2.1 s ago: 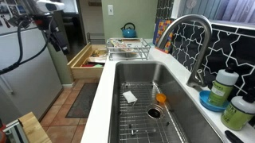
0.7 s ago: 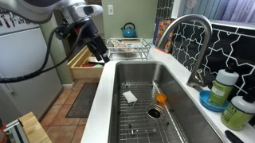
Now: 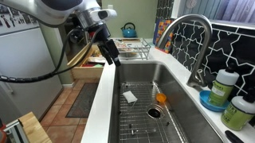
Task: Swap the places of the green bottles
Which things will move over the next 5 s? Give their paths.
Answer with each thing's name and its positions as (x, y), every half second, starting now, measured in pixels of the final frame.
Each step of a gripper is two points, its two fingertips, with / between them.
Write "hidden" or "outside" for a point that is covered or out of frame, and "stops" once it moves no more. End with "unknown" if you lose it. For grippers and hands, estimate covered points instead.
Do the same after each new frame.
gripper: (119, 66)/(112, 65) (141, 80)/(132, 76) (144, 76)/(135, 73) (171, 91)/(160, 88) (180, 94)/(169, 90) (183, 92)/(171, 89) (207, 88)/(191, 85) (222, 87)/(202, 83) (227, 83)/(206, 79) (235, 80)/(212, 73) (231, 80)/(210, 71)

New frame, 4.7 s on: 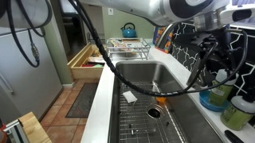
tall green dish soap bottle: (222, 87) (222, 87) (222, 87) (223, 86) (224, 85) (229, 79) (240, 62) hidden hidden hidden hidden
gripper: (233, 79)/(210, 71) (232, 81)/(212, 72) (235, 82)/(215, 73) (238, 82)/(218, 73) (234, 82)/(220, 76) (243, 72)/(228, 66) outside/(240, 48) outside/(241, 32) outside/(253, 28) outside outside

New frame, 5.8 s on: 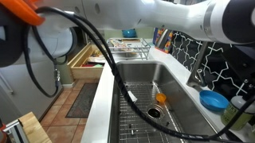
short green pump soap bottle: (239, 110) (239, 110) (239, 110) (239, 110) (239, 110) (239, 110) (243, 107) (246, 102) (250, 98) (236, 86) (221, 88)
gripper: outside outside outside outside outside/(245, 79) outside/(243, 86) outside/(249, 89) outside/(252, 89) outside (250, 65)/(245, 63) (235, 71)/(231, 69)

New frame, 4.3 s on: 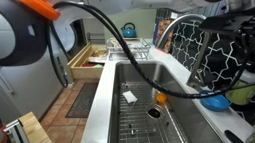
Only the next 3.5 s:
short green pump soap bottle: (243, 86) (223, 86) (216, 91) stops
gripper: outside (237, 68)/(233, 66) (238, 73)/(228, 68) outside/(240, 55) outside/(227, 49) (241, 24)/(214, 28) (227, 8)/(206, 11) (218, 14)/(200, 14)

